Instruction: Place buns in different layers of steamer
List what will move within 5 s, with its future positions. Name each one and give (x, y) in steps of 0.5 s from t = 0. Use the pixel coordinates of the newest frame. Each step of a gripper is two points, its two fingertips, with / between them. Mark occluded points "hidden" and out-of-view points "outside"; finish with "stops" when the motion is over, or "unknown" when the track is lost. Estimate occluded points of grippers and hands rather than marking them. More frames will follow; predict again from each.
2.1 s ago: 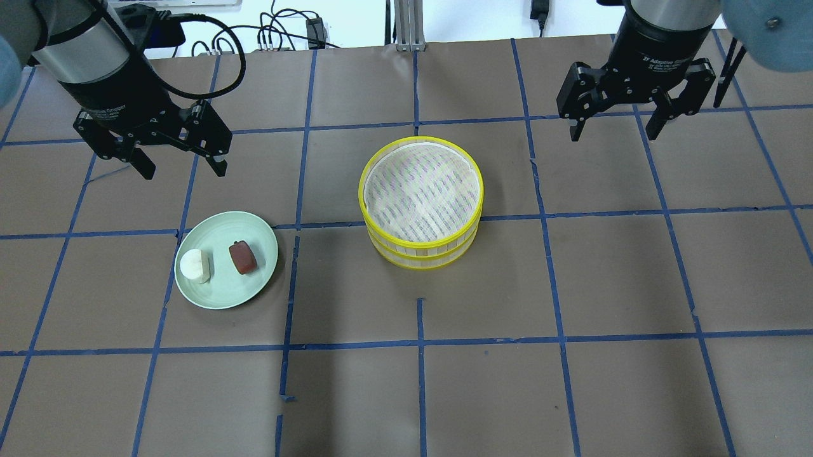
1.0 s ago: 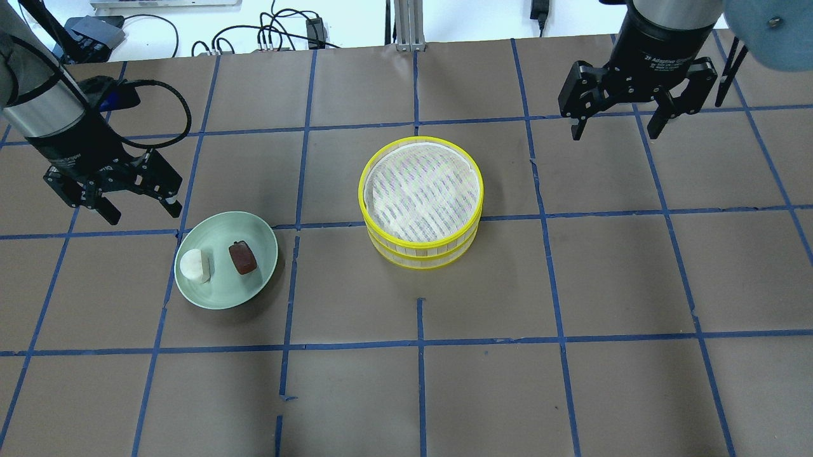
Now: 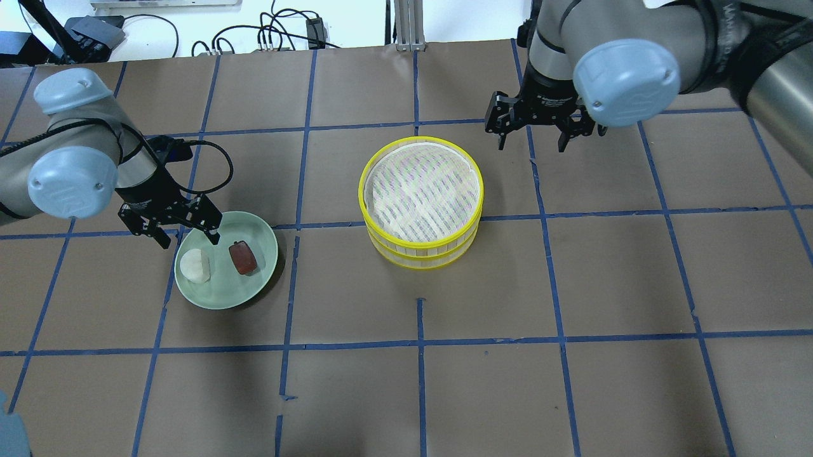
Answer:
white bun: (194, 265) (194, 266) (195, 267) (199, 268) (204, 246) (225, 226) (255, 208) (330, 200) (413, 186) (429, 182) (428, 179)
yellow-rimmed steamer layer: (420, 197) (420, 197) (420, 197) (420, 197) (420, 197) (440, 190) (471, 180) (534, 175) (554, 180) (556, 183) (545, 177)
robot's left gripper: (171, 247)/(216, 242) (168, 265)/(214, 263) (175, 270)/(210, 269) (195, 271)/(202, 271) (199, 256)/(200, 256) (207, 227)/(208, 227) (238, 208)/(239, 208) (318, 202)/(319, 202) (397, 201)/(402, 200) (373, 192)/(413, 185) (258, 187)/(304, 184)
robot's right gripper: (503, 145)/(558, 148) (465, 156)/(517, 161) (454, 176)/(503, 180) (457, 187)/(504, 190) (469, 192)/(491, 193) (480, 188)/(484, 188) (516, 176)/(520, 176) (595, 164)/(600, 164) (613, 166)/(618, 165) (613, 168)/(617, 167) (603, 164)/(608, 164)

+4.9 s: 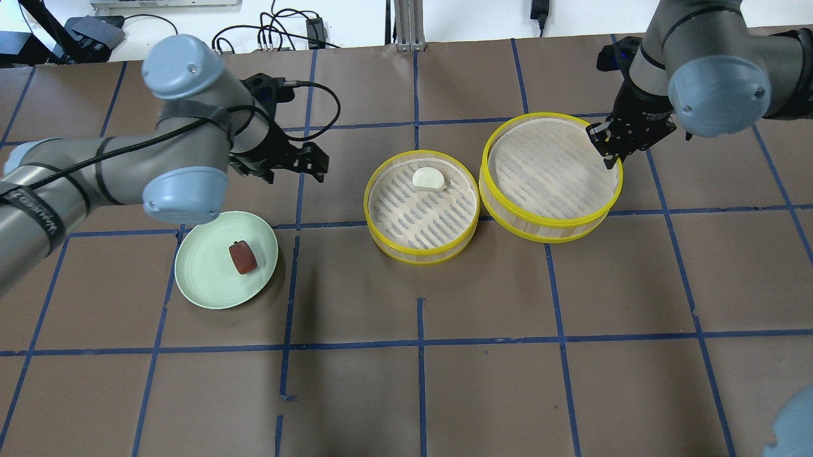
reddish-brown bun: (243, 256) (243, 256) (241, 257) (239, 257) (242, 249) (270, 198) (313, 178) (322, 168) (342, 167) (357, 160) (370, 155)
yellow-rimmed steamer layer: (551, 178) (511, 175) (480, 180) (450, 186) (425, 190) stops
robot's left gripper: (275, 181)/(321, 179) (216, 236)/(259, 228) (210, 260)/(254, 251) (221, 265)/(256, 257) (235, 244)/(242, 242) (269, 199)/(274, 198) (312, 178)/(317, 177) (321, 169)/(325, 168) (340, 167)/(345, 165) (357, 160)/(361, 159) (369, 158)/(373, 158)
robot's right gripper: (608, 164)/(612, 164) (542, 171)/(547, 171) (487, 182)/(492, 182) (482, 187)/(486, 187) (484, 189)/(488, 190) (482, 188)/(487, 188) (476, 191)/(481, 192) (476, 191)/(481, 191) (477, 190)/(481, 190) (478, 192)/(483, 192) (473, 192)/(489, 194)

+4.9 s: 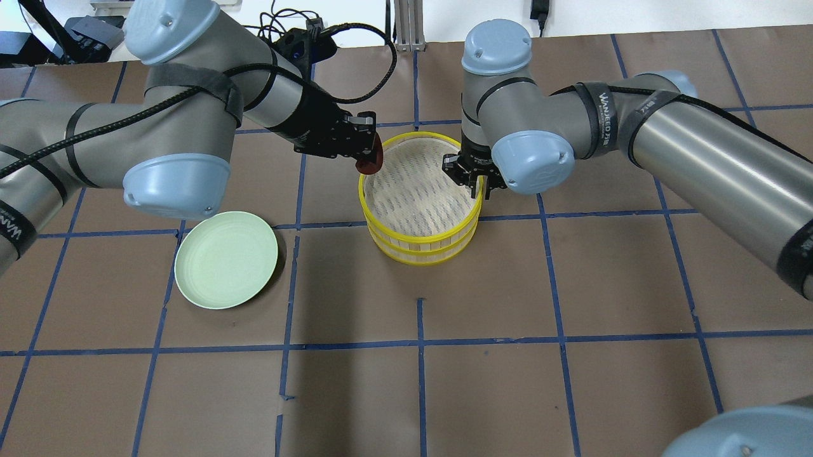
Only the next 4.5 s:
reddish-brown bun: (370, 155) (374, 154) (387, 150) (400, 142) (413, 139) (419, 167) (418, 203) (410, 216) stops
robot's left gripper: (369, 158)/(373, 157) (376, 160)/(380, 159) (391, 153)/(394, 152) (405, 143)/(408, 142) (404, 146)/(418, 143) (397, 148)/(426, 142) (388, 148)/(431, 139) (384, 140)/(427, 131) (361, 150)/(407, 141) (281, 171)/(337, 166)
robot's right gripper: (475, 193)/(487, 194) (472, 167)/(515, 171) (521, 133)/(580, 133) (573, 111)/(643, 110) (586, 121)/(660, 120) (585, 137)/(657, 135) (580, 137)/(652, 134) (576, 143)/(648, 139) stops

